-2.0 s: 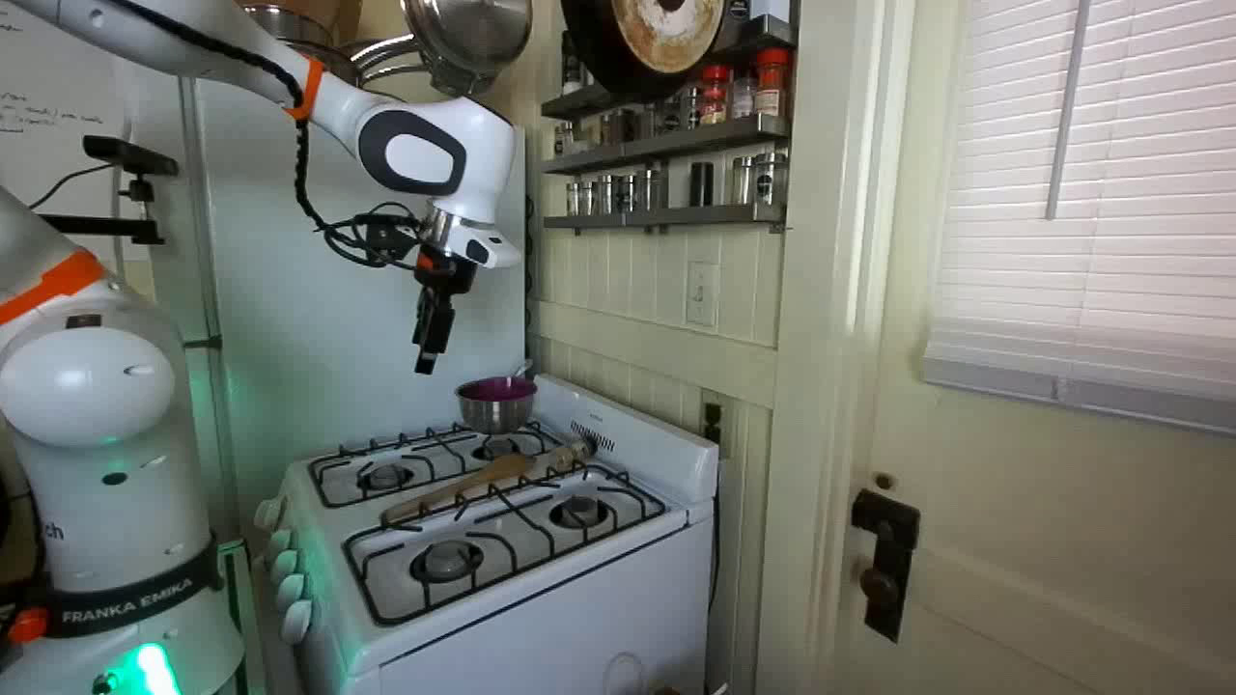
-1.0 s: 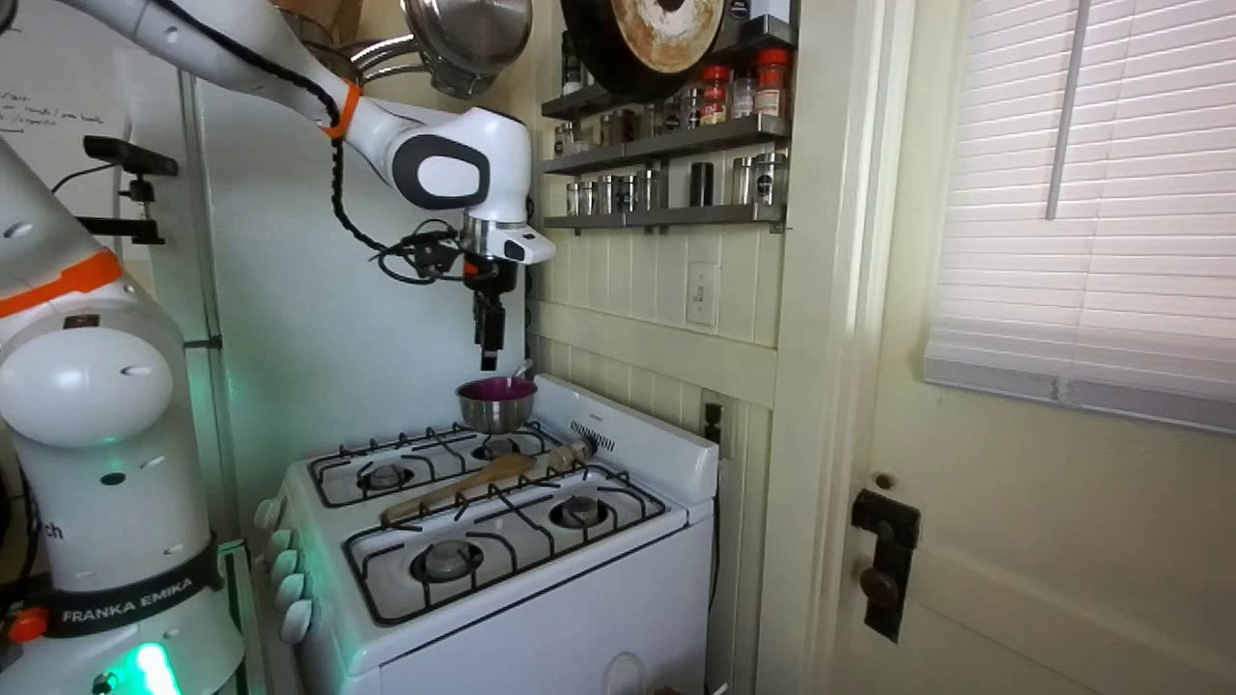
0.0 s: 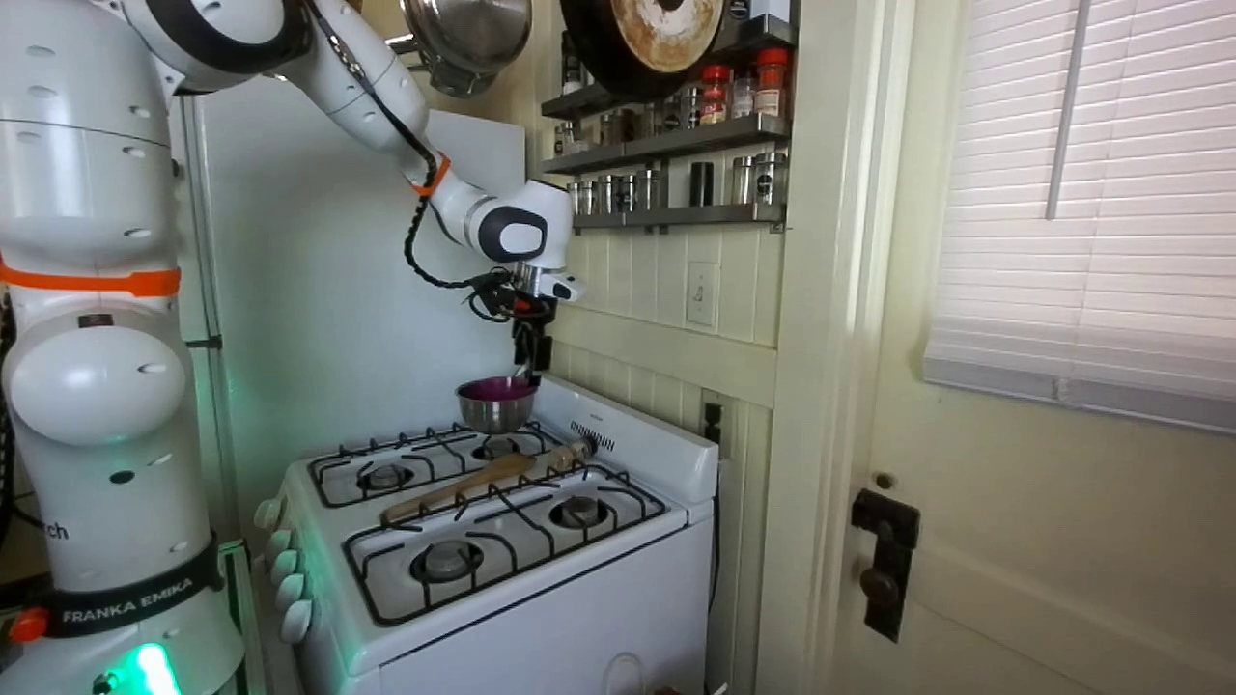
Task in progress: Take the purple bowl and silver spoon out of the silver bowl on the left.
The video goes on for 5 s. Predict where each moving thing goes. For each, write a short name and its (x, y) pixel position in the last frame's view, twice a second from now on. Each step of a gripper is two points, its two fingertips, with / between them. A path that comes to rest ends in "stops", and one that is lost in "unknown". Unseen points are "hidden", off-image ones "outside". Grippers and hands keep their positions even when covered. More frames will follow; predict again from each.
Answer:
gripper: (534, 386)/(521, 366) (553, 395)/(529, 376) (555, 398)/(531, 382) (558, 397)/(535, 382) (558, 397)/(535, 382) (558, 397)/(535, 382) (558, 397)/(535, 381) (530, 383)/(515, 367) (502, 385)/(496, 372) (506, 389)/(502, 374) (506, 398)/(504, 386)

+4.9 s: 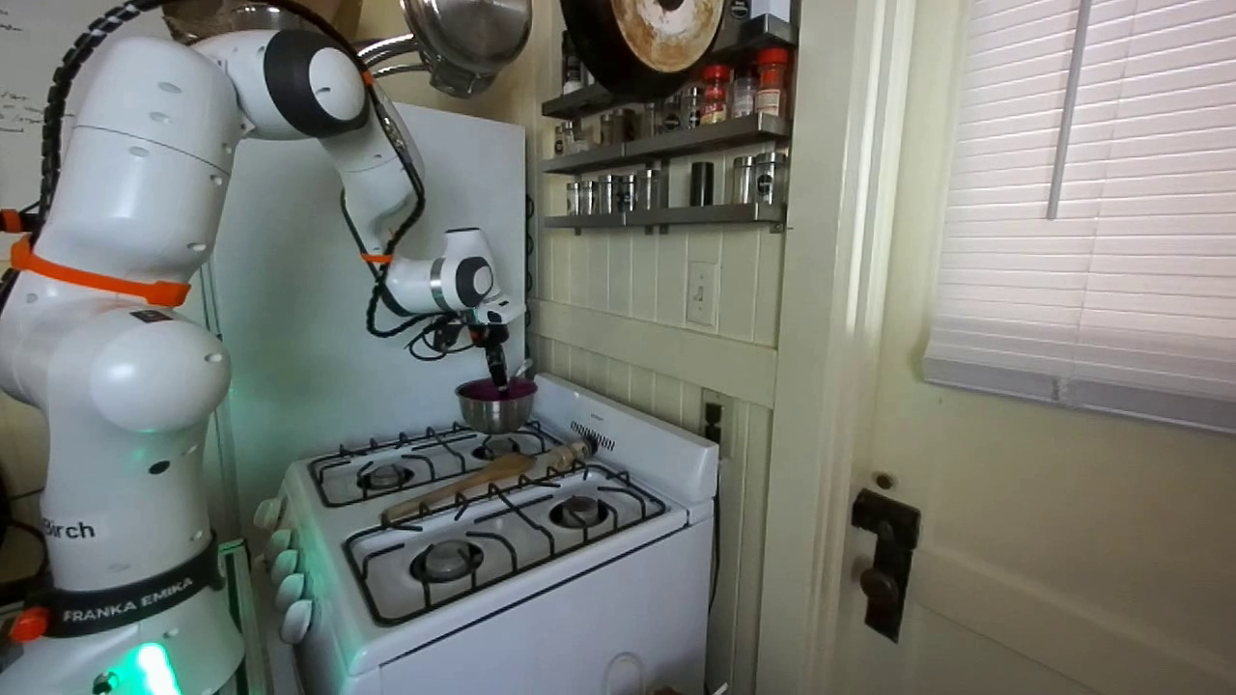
purple bowl: (496, 398) (496, 396) (495, 394) (494, 393) (495, 395) (516, 418) (537, 442) (554, 459) (564, 463) (576, 465) (586, 465)
gripper: (506, 397)/(504, 384) (506, 395)/(505, 392) (507, 375)/(507, 374) (501, 374)/(501, 374) (471, 398)/(472, 398) (482, 406)/(483, 405) (508, 448)/(509, 447) (523, 466)/(524, 465) (530, 473)/(532, 472) (550, 474)/(551, 473) (560, 479)/(561, 478)

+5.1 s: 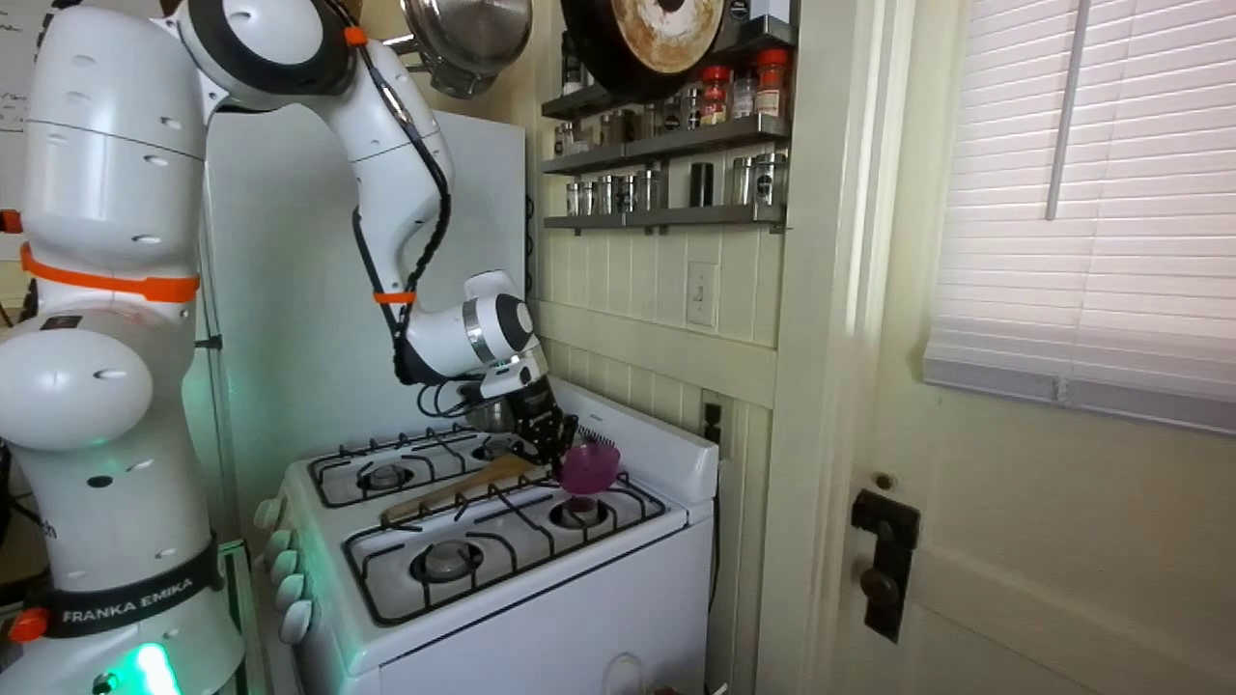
gripper: (560, 479)/(562, 478) (542, 486)/(568, 471) (520, 446)/(560, 421) (498, 399)/(524, 375) (504, 385)/(528, 362) (510, 394)/(520, 369) (508, 392)/(510, 375) (525, 333)/(516, 320) (510, 355)/(490, 338) (508, 381)/(488, 362) (534, 369)/(512, 352)

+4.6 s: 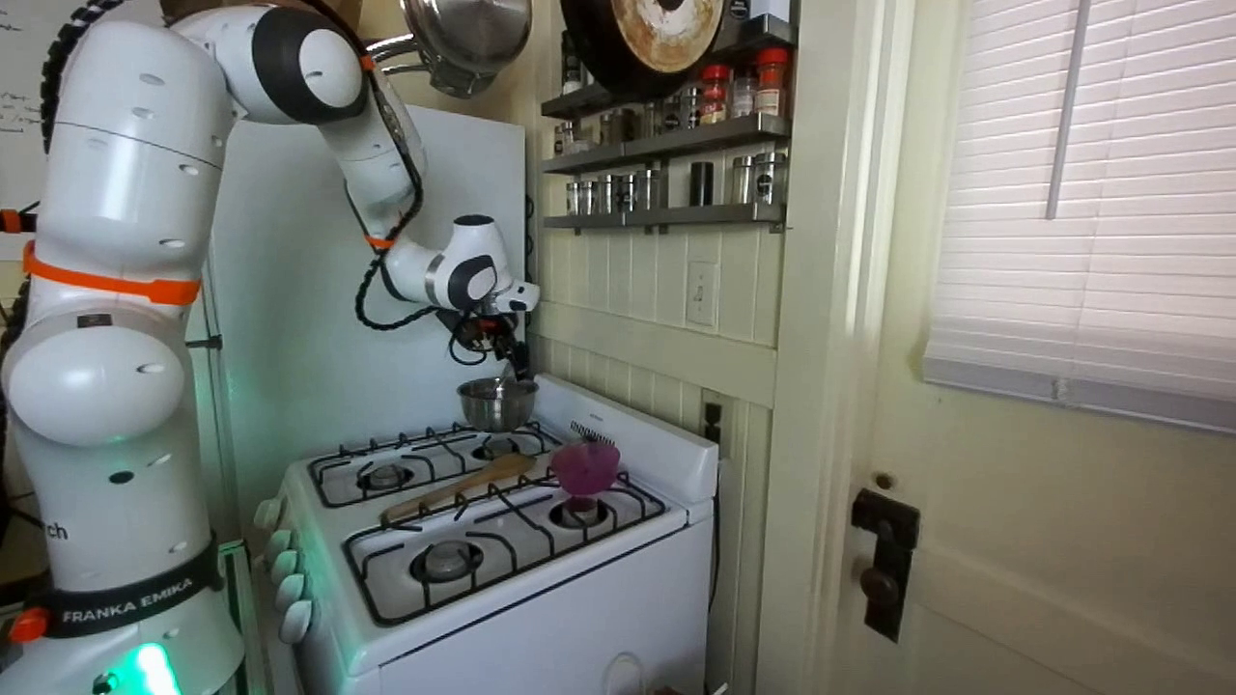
silver spoon: (502, 380) (502, 380) (502, 380) (502, 380) (502, 381) (502, 382) (504, 385) (506, 388) (504, 383) (496, 368) (483, 363)
gripper: (521, 378)/(502, 360) (531, 367)/(509, 350) (522, 365)/(496, 350) (500, 378)/(466, 368) (517, 390)/(481, 383) (521, 390)/(486, 385) (524, 392)/(496, 387) (513, 389)/(505, 388) (507, 378)/(505, 378) (513, 349)/(511, 349) (499, 354)/(497, 354)

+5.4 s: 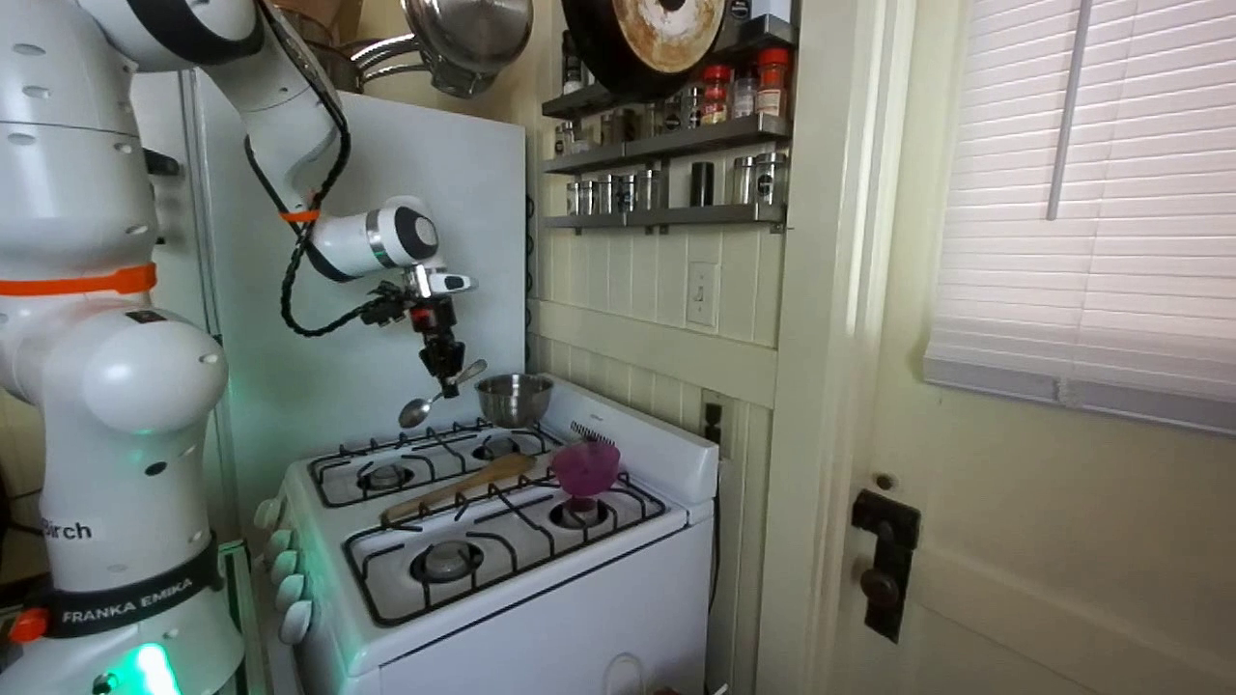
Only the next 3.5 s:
silver spoon: (440, 396) (462, 436) (471, 449) (471, 452) (458, 459) (451, 467) stops
gripper: (456, 394)/(455, 394) (476, 438)/(475, 438) (488, 451)/(486, 451) (478, 456)/(477, 455) (467, 464)/(465, 463) (462, 471)/(462, 470) (465, 478)/(458, 469) (480, 465)/(459, 445)

